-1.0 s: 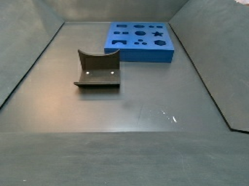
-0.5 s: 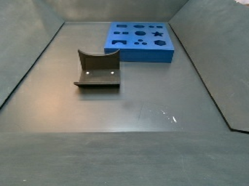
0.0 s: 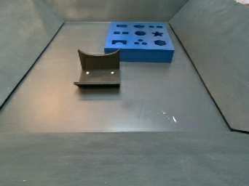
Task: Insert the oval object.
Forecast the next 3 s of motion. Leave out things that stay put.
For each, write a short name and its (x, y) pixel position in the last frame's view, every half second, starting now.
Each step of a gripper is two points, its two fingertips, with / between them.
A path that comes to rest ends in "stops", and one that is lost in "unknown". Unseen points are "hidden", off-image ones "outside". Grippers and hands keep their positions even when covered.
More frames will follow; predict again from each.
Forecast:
light blue oval peg: hidden (143, 2) (142, 4) (142, 7) (142, 10) (141, 14) (139, 19)
robot gripper: outside outside outside outside (139, 6)/(145, 5) (138, 13)/(143, 11) (136, 19)/(141, 17)

